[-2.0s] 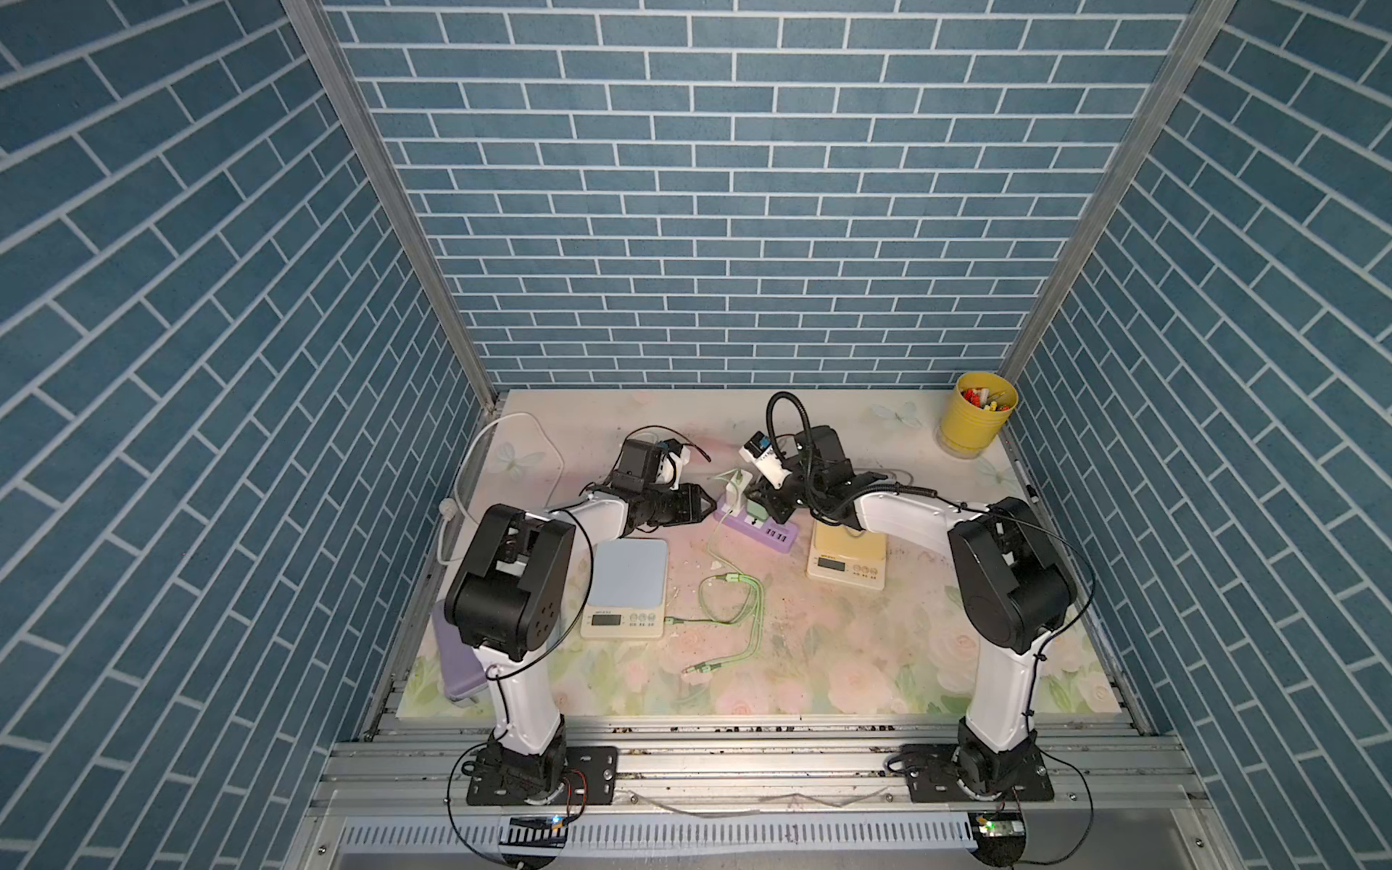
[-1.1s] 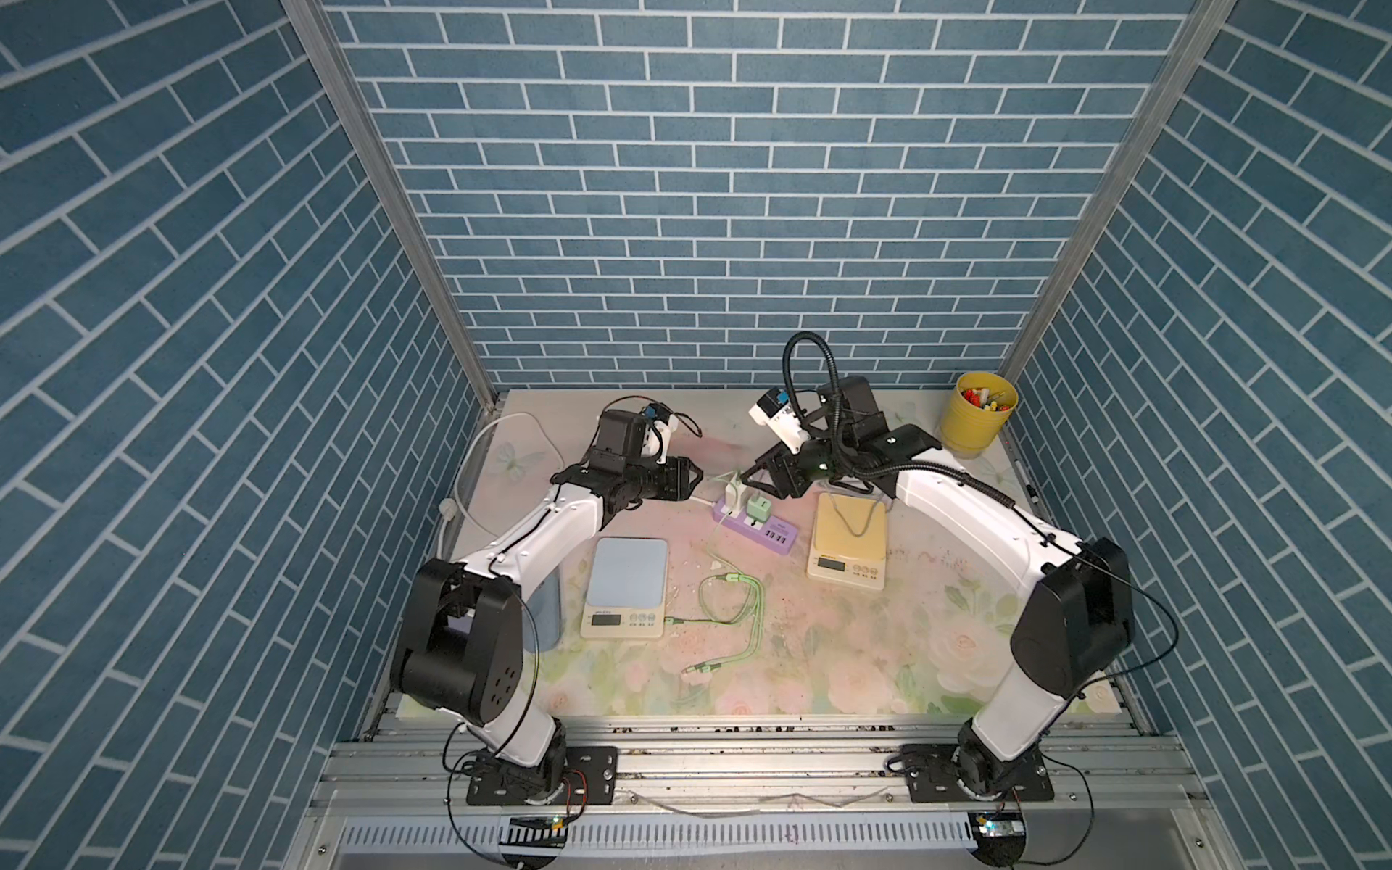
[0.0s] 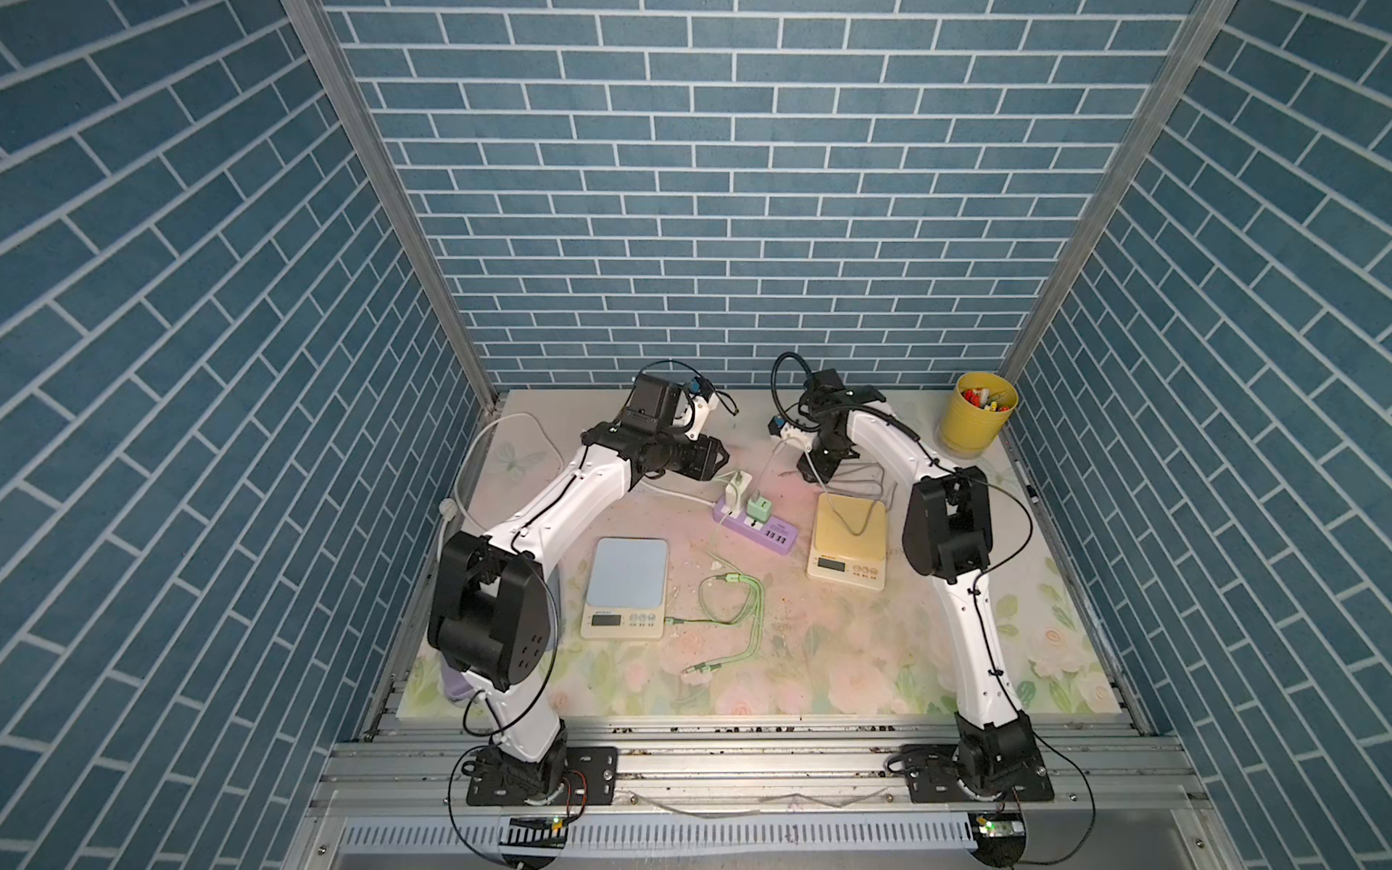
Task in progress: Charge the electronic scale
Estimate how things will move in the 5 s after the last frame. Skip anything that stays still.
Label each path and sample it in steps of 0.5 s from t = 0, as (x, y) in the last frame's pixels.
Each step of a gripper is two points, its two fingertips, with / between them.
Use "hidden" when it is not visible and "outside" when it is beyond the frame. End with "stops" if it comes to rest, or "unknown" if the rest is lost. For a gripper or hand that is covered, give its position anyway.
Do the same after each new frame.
robot's left gripper: (705, 450)/(726, 457) (697, 454)/(718, 460) (698, 459)/(718, 465) (696, 459)/(715, 464) (692, 444)/(712, 451) (769, 441)/(788, 459) (814, 463)/(821, 487) (821, 482)/(824, 496) (820, 490)/(820, 492) (814, 484)/(815, 485) (806, 475)/(807, 475)
robot's right gripper: (809, 478)/(819, 460) (798, 475)/(804, 457) (787, 478)/(791, 463) (786, 474)/(787, 472) (862, 389)/(864, 387) (846, 444)/(848, 442) (827, 482)/(828, 480) (825, 497)/(825, 495) (825, 501)/(826, 499) (841, 504)/(853, 487) (828, 505)/(840, 487)

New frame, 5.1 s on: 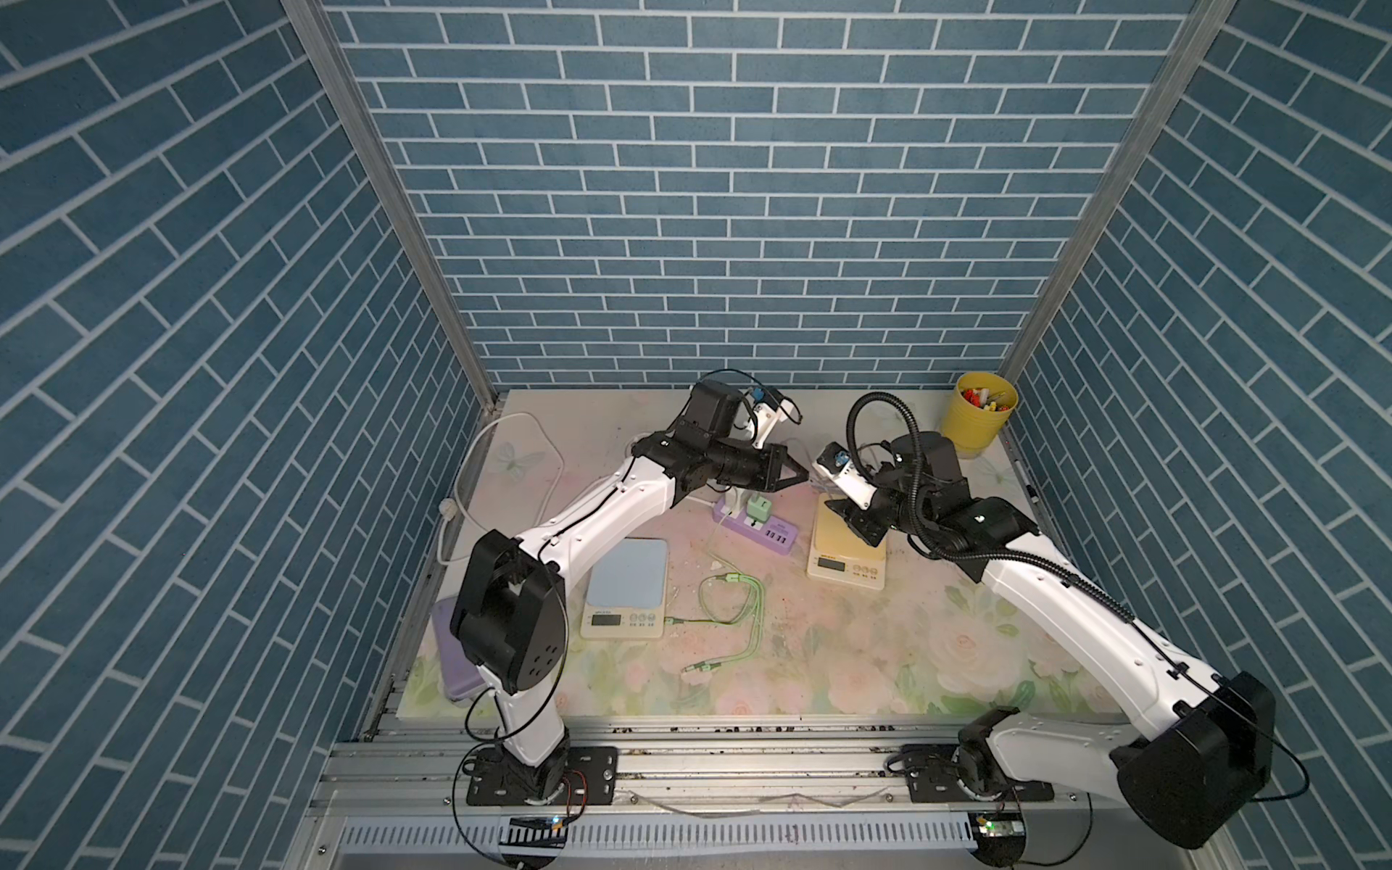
yellow electronic scale: (848, 539) (848, 539) (848, 539) (848, 539) (848, 539) (848, 539) (848, 539) (843, 549) (820, 588) stops
grey charging cable: (848, 494) (848, 494) (848, 494) (864, 502) (898, 526) (911, 544) (904, 538) (896, 542) (887, 576) (892, 573) (892, 586)
robot's left gripper: (806, 474)/(806, 474) (806, 474)/(807, 474) (803, 476)/(804, 476) (781, 479)/(798, 482) (773, 528)/(791, 533) (796, 556)/(814, 564) (788, 562)/(808, 571) (795, 587)/(815, 598) (768, 591)/(791, 604) (798, 586)/(819, 602) (839, 566)/(860, 584)
robot's right gripper: (828, 503)/(841, 484) (821, 498)/(830, 483) (815, 489)/(816, 487) (864, 471)/(865, 469) (936, 542)/(937, 540) (923, 576)/(924, 575) (905, 467)/(907, 466) (876, 502)/(877, 502) (840, 544)/(841, 543) (916, 486)/(919, 485) (927, 527)/(929, 526)

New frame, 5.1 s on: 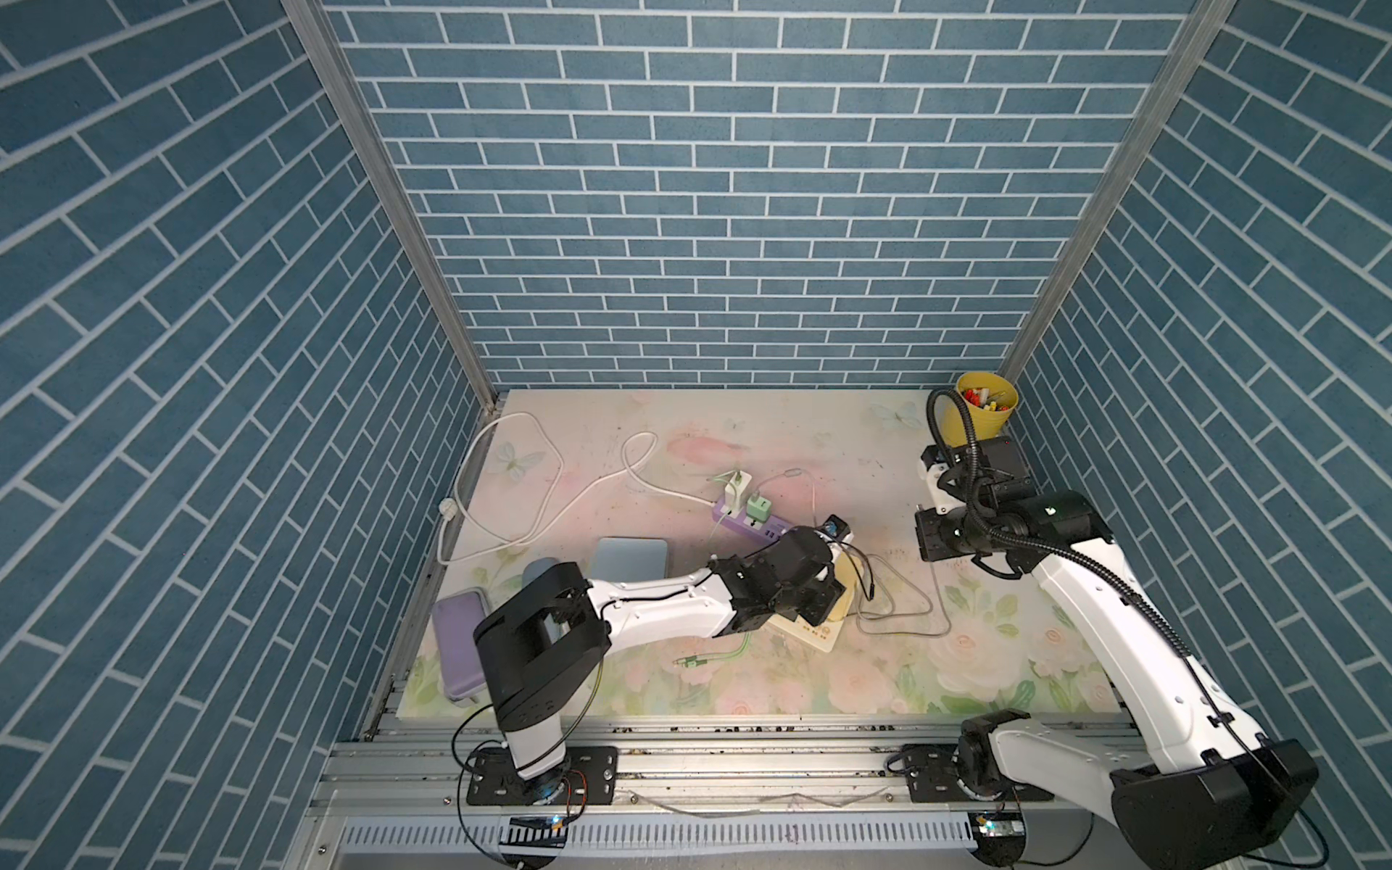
yellow electronic scale: (816, 592) (811, 592) (811, 592) (811, 592) (810, 592) (807, 591) (806, 584) (802, 566) (798, 542) (793, 531) (792, 531)
purple power strip: (755, 524) (755, 524) (755, 524) (755, 524) (755, 524) (755, 524) (754, 522) (748, 513) (741, 501) (735, 493) (733, 492)
grey charging cable: (892, 589) (887, 616) (902, 553) (908, 511) (885, 548) (876, 562) (873, 553) (868, 546) (866, 532) stops
robot's left gripper: (819, 571)/(842, 589) (811, 575)/(832, 589) (864, 561)/(865, 562) (850, 465)/(861, 469) (804, 508)/(833, 518) (781, 552)/(809, 566) (758, 592)/(785, 606) (739, 578)/(766, 590) (741, 542)/(767, 553) (745, 517)/(768, 525) (744, 523)/(767, 530)
robot's right gripper: (922, 534)/(924, 533) (892, 579)/(894, 578) (929, 524)/(931, 524) (940, 435)/(943, 434) (881, 580)/(883, 579) (860, 648)/(862, 647) (856, 658)/(858, 656) (838, 619)/(839, 618) (847, 565)/(848, 563) (845, 578)/(846, 577) (841, 595)/(842, 593)

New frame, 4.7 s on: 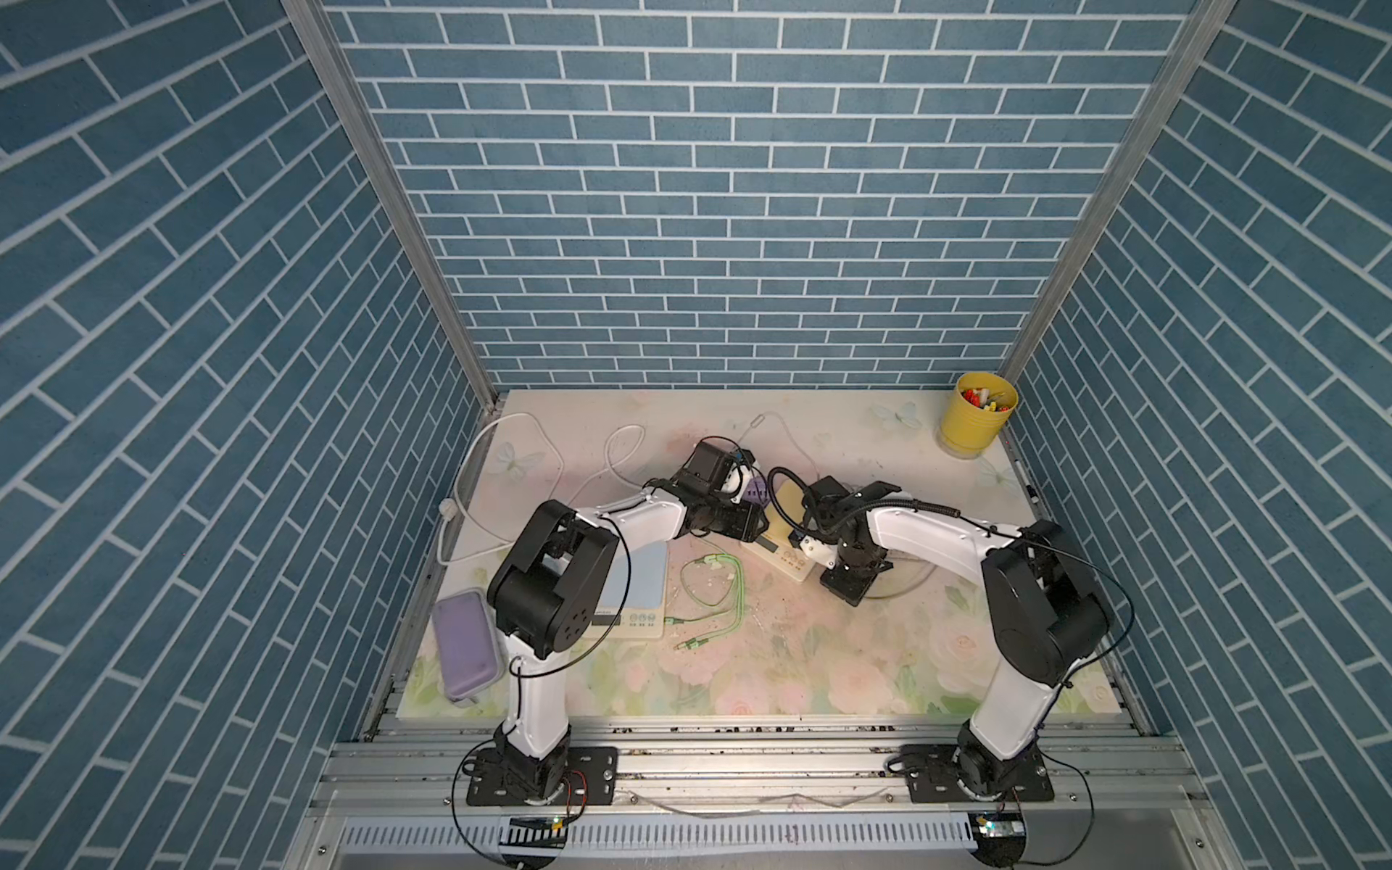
robot's left gripper: (743, 518)/(767, 525) (748, 524)/(769, 529) (794, 538)/(808, 537) (808, 541)/(819, 541) (816, 544)/(818, 544) (815, 539)/(817, 538) (816, 540)/(818, 540) (816, 540)/(818, 539) (817, 540)/(818, 540) (781, 542)/(799, 538) (745, 523)/(767, 523)
robot's right gripper: (849, 594)/(850, 592) (836, 587)/(837, 585) (827, 569)/(829, 567) (824, 560)/(825, 559) (822, 564)/(824, 563) (828, 567)/(844, 553) (822, 555)/(828, 549) (824, 552)/(828, 549) (825, 556)/(827, 554) (830, 552)/(832, 551) (835, 599)/(836, 597)

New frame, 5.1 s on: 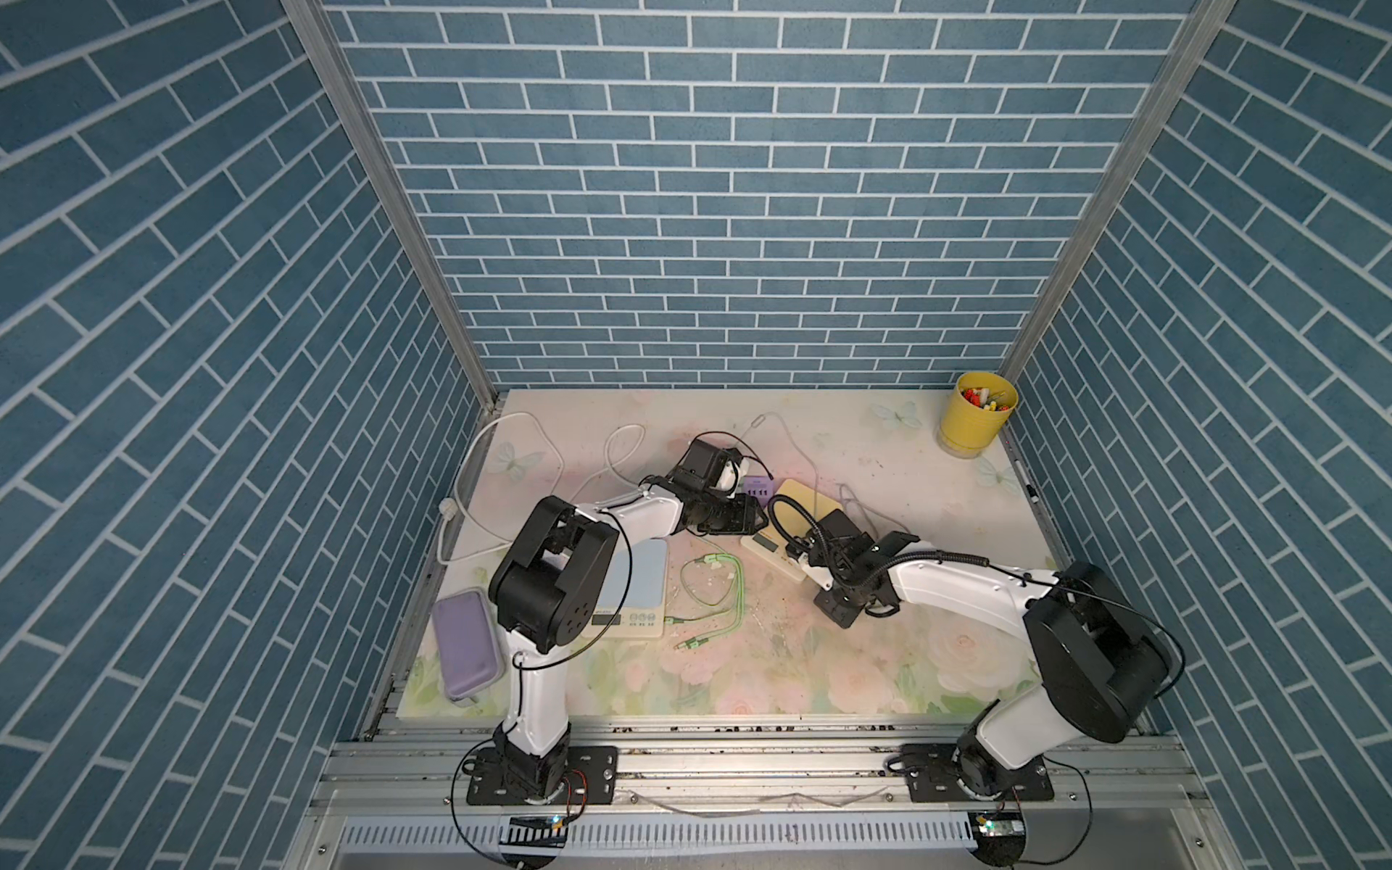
yellow electronic scale: (792, 531) (790, 531) (790, 531) (790, 531) (792, 533) (794, 536) (796, 540) (797, 546) (799, 556) stops
robot's left gripper: (745, 522)/(767, 522) (744, 520)/(767, 520) (748, 523)/(769, 523) (753, 527)/(773, 527) (754, 531)/(774, 531) (757, 538)/(777, 538) (760, 541)/(778, 542) (759, 543)/(777, 543) (760, 565)/(784, 570) (744, 540)/(773, 555) (570, 493)/(628, 501)
robot's right gripper: (834, 601)/(835, 600) (828, 588)/(829, 586) (824, 588)/(825, 586) (822, 588)/(823, 587) (822, 592)/(823, 591) (827, 595)/(829, 593) (828, 599)/(829, 597) (827, 599)/(828, 598) (820, 581)/(835, 568) (865, 528)/(906, 510) (959, 499)/(1020, 508)

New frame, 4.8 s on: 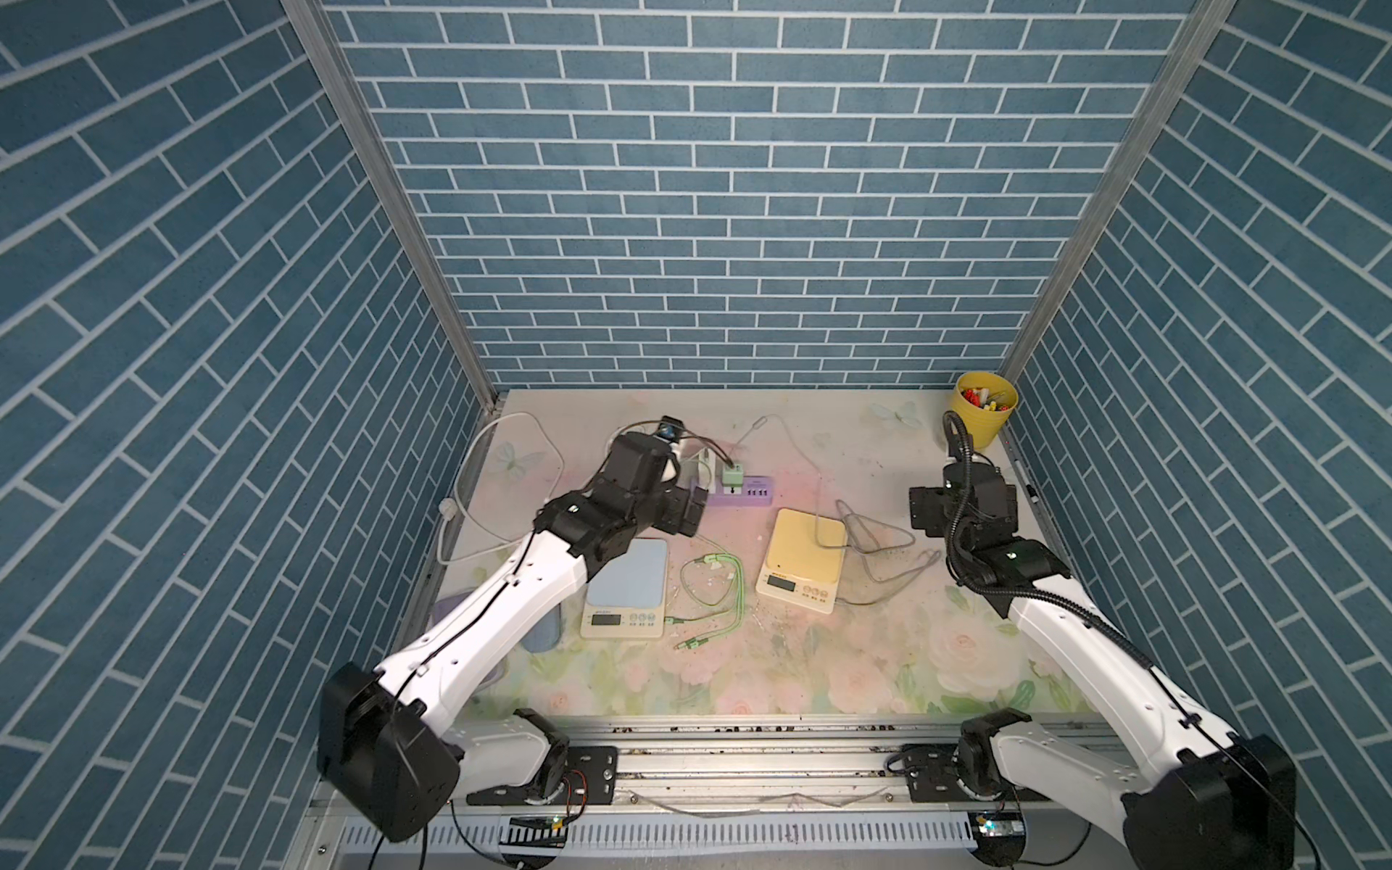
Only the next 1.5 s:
robot's left gripper: (645, 477)/(699, 497) (542, 534)/(595, 536) (547, 518)/(599, 519) (549, 512)/(601, 514)
robot's right gripper: (928, 490)/(992, 490) (943, 524)/(999, 534) (932, 518)/(986, 526) (930, 517)/(983, 524)

